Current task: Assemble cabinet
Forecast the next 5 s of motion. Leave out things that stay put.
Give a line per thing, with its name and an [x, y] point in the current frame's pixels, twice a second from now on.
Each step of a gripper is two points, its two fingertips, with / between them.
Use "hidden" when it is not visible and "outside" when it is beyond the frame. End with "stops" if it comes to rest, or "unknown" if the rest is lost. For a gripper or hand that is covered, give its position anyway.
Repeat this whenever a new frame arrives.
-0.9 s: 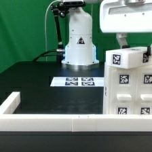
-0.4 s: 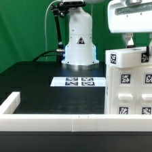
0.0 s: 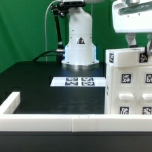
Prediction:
white cabinet top with tags: [137, 57] [137, 57] [134, 57] stops
gripper: [136, 53]/[148, 55] [143, 53]/[144, 55] [146, 50]/[148, 53] [148, 47]/[151, 49] [139, 44]/outside [133, 45]/outside [133, 45]/outside [138, 47]/outside [144, 52]/[149, 47] [142, 57]/[148, 51] [141, 59]/[147, 54]

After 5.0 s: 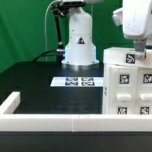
white cabinet top with tags: [134, 57] [134, 57] [134, 57] [137, 57] [138, 57] [138, 58] [138, 58] [139, 58] [138, 58] [137, 58] [135, 58]
gripper: [141, 59]/[147, 54] [138, 58]/[146, 54] [131, 58]/[151, 55] [127, 57]/outside [123, 56]/[151, 57] [121, 56]/[143, 58] [123, 55]/[137, 58] [126, 54]/[132, 58] [128, 53]/[128, 57] [130, 54]/[130, 59] [131, 54]/[132, 61]

